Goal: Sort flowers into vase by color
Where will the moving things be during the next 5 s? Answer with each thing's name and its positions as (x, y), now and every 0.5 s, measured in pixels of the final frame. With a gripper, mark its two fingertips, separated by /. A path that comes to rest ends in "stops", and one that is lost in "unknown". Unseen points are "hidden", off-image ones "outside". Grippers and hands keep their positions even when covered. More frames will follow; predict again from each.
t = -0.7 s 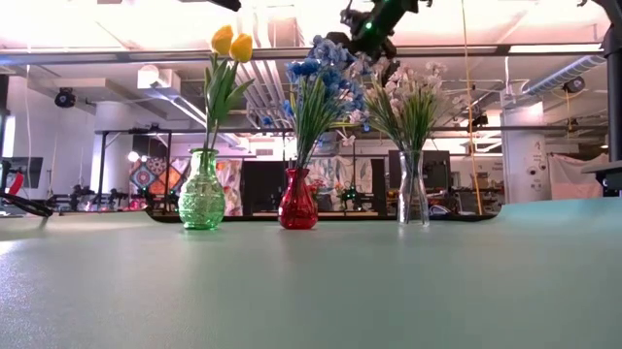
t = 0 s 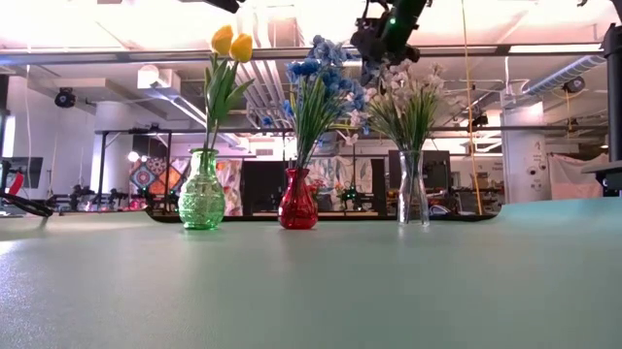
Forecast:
robot's left gripper: (237, 8)/outside (239, 2)/outside outside outside outside (168, 33)/(168, 33) (147, 39)/(147, 39) (133, 41)/(133, 41) (138, 76)/(138, 76) (157, 97)/(157, 97) (156, 65)/(156, 65)
robot's right gripper: (365, 83)/(379, 83) (367, 37)/(382, 40) outside outside outside outside (481, 15)/(465, 33) (513, 4)/(496, 22) (501, 45)/(486, 61) (492, 58)/(481, 75) (492, 58)/(481, 75)

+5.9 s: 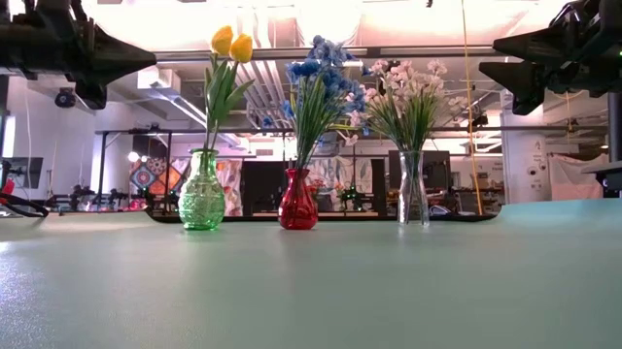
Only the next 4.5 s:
robot's left gripper: (155, 57)/(155, 57) (155, 57)/(155, 57) (155, 57)/(155, 57) (158, 82)/(158, 82) (160, 97)/(160, 97) (162, 106)/(162, 106) (163, 112)/(163, 112) (163, 115)/(163, 115) (163, 118)/(163, 118) unknown

